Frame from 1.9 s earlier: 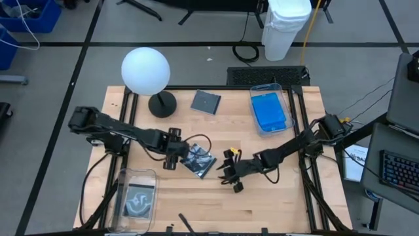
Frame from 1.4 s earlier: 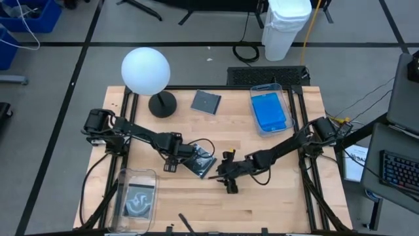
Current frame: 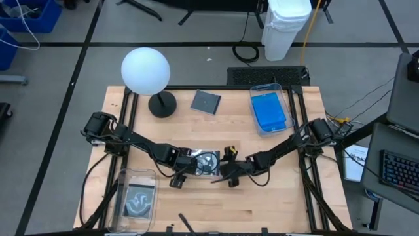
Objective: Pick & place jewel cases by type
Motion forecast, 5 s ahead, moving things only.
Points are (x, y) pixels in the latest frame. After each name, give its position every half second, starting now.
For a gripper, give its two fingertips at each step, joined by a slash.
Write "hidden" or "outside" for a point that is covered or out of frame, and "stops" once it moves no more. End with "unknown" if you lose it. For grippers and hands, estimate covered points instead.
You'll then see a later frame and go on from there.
shiny dark jewel case: (205, 163) (204, 164) (204, 165) (204, 165) (204, 164) (204, 161) (203, 159) (202, 157) (201, 156) (199, 155) (197, 155)
robot's left gripper: (190, 167)/(188, 176) (189, 167)/(187, 176) (189, 166)/(186, 176) (189, 166)/(186, 176) (192, 167)/(190, 176) (193, 165)/(193, 174) (193, 163)/(192, 173) (196, 158)/(196, 168) (191, 156)/(191, 166) (180, 144)/(180, 154) (177, 142)/(176, 151)
robot's right gripper: (217, 167)/(217, 159) (215, 162)/(214, 155) (210, 172)/(209, 165) (206, 169)/(206, 161) (201, 164)/(201, 156) (199, 158)/(200, 149) (199, 159)/(199, 150) (199, 160)/(199, 151) (203, 162)/(202, 154) (211, 166)/(209, 158) (211, 164)/(209, 156)

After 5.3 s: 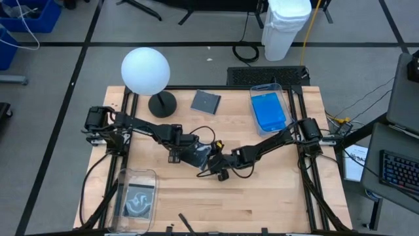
robot's left gripper: (179, 140)/(179, 150) (183, 143)/(182, 153) (183, 143)/(183, 153) (186, 144)/(186, 154) (188, 145)/(188, 154) (188, 145)/(188, 155) (188, 145)/(188, 155) (189, 144)/(189, 154) (186, 142)/(185, 152) (177, 139)/(176, 148) (175, 142)/(174, 151)
robot's right gripper: (213, 162)/(211, 153) (210, 154)/(208, 146) (206, 158)/(204, 151) (213, 164)/(211, 156) (217, 159)/(215, 151) (213, 159)/(211, 150) (206, 159)/(206, 150) (201, 157)/(202, 148) (203, 162)/(204, 152) (215, 161)/(217, 153) (216, 161)/(219, 153)

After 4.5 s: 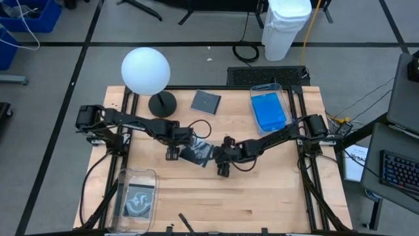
shiny dark jewel case: (197, 152) (198, 152) (202, 154) (204, 158) (205, 159) (204, 158) stops
robot's left gripper: (177, 139)/(176, 148) (175, 142)/(174, 151) (186, 150)/(186, 159) (189, 153)/(188, 162) (192, 152)/(191, 162) (191, 153)/(190, 162) (193, 152)/(193, 161) (199, 152)/(199, 161) stops
robot's right gripper: (215, 161)/(217, 153) (216, 161)/(219, 153) (224, 166)/(227, 158) (231, 166)/(233, 159) (219, 168)/(220, 160) (215, 168)/(216, 160) (211, 166)/(211, 157) (205, 165)/(205, 156) (204, 166)/(204, 157) (204, 169)/(204, 159) (205, 159)/(206, 149)

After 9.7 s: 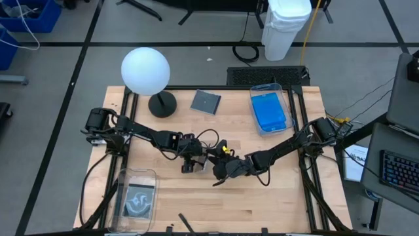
shiny dark jewel case: (201, 157) (202, 162) (203, 163) (201, 164) (192, 184) (191, 189) (191, 189) (192, 189) (198, 197) (204, 205) (205, 201)
robot's left gripper: (198, 152)/(197, 162) (198, 152)/(197, 161) (199, 151)/(199, 161) (199, 142)/(199, 153) (195, 135)/(195, 146) (187, 149)/(187, 159) (170, 169)/(169, 179) (171, 173)/(171, 182) (183, 190)/(184, 199) (191, 196)/(192, 203) (194, 193)/(193, 201)
robot's right gripper: (207, 157)/(206, 151) (207, 161)/(207, 161) (209, 163)/(209, 163) (209, 163)/(209, 162) (209, 166)/(209, 166) (212, 197)/(212, 197) (213, 195)/(209, 188) (216, 193)/(211, 184) (217, 201)/(213, 191) (224, 199)/(219, 190) (214, 189)/(211, 180)

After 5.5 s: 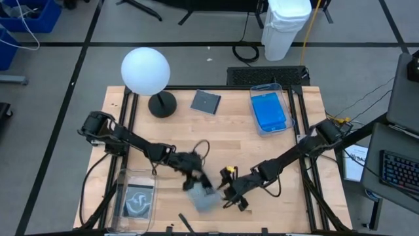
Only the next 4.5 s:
shiny dark jewel case: (204, 195) (202, 174) (202, 171) (197, 173) (192, 176) (195, 175) (201, 173) (207, 170) (207, 167) (209, 164)
robot's left gripper: (205, 174)/(204, 183) (207, 152)/(209, 161) (192, 165)/(193, 174) (189, 173)/(189, 183) (172, 175)/(176, 184) (169, 181)/(174, 189) (194, 164)/(198, 172) (194, 159)/(198, 167) (196, 158)/(199, 166) (198, 160)/(202, 168)
robot's right gripper: (219, 193)/(215, 184) (216, 173)/(214, 163) (223, 175)/(222, 166) (226, 167)/(225, 158) (221, 169)/(220, 160) (218, 166)/(216, 158) (221, 168)/(220, 160) (219, 173)/(217, 164) (216, 169)/(215, 159) (212, 162)/(212, 153)

